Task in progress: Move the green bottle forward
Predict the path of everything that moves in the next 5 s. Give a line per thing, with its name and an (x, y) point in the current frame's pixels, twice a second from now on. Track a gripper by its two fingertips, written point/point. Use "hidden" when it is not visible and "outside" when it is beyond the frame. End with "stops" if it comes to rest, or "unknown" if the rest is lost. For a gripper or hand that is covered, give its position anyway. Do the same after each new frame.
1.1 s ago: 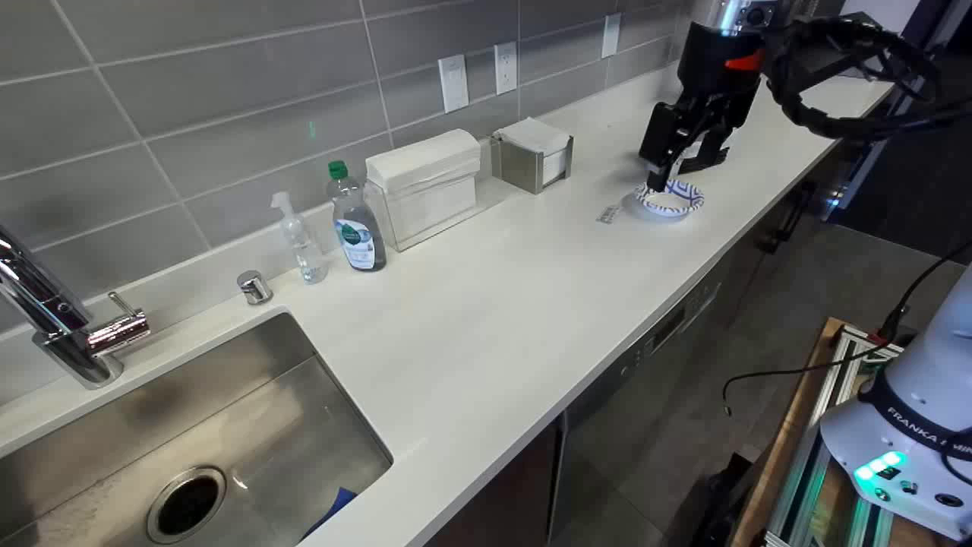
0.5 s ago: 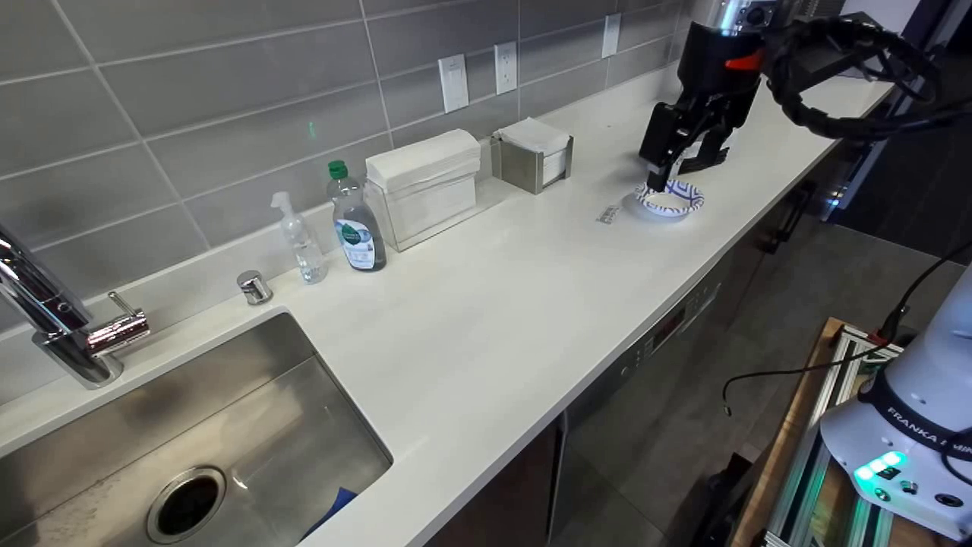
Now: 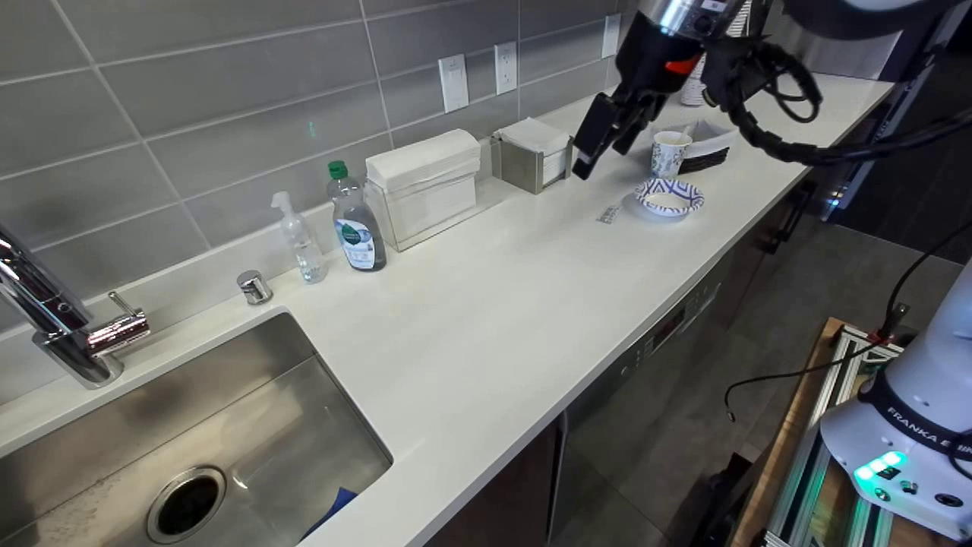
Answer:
dish soap bottle with green cap: (355, 225) (355, 225) (355, 225) (355, 225) (355, 225) (355, 225) (355, 225) (355, 229) (391, 227) (430, 224) (478, 218)
gripper: (618, 152)/(582, 175) (500, 154)/(476, 181) (406, 147)/(392, 181) (367, 139)/(349, 172) (357, 151)/(332, 180) (350, 159)/(330, 175) (340, 167)/(326, 177) (338, 170)/(326, 180) (345, 165)/(333, 174) (384, 154)/(377, 162) (477, 140)/(474, 151)

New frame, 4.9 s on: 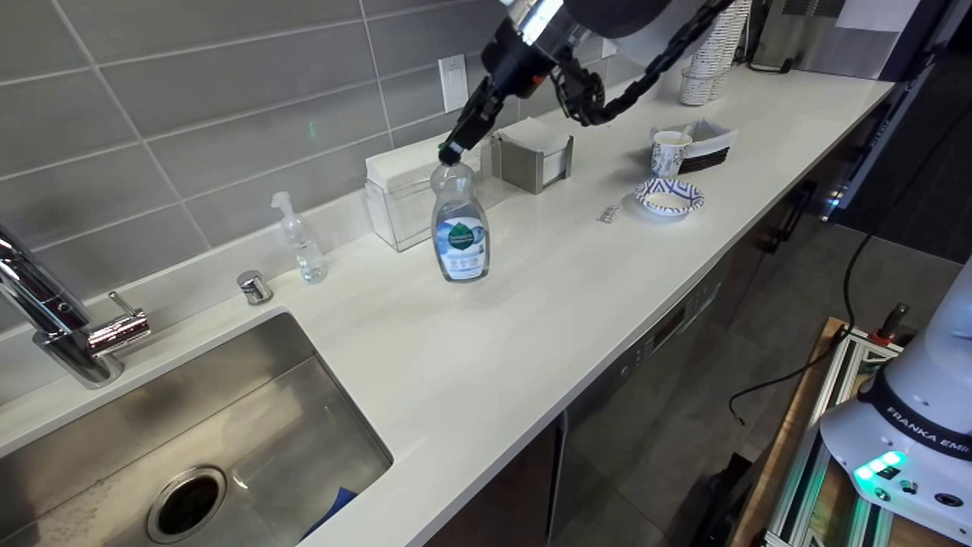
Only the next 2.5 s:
dish soap bottle with green cap: (459, 222) (529, 206) (591, 193) (588, 202) (576, 215) (571, 222)
gripper: (449, 151)/(446, 161) (557, 133)/(553, 144) (600, 132)/(595, 141) (597, 145)/(592, 154) (583, 157)/(578, 166) (582, 150)/(573, 166)

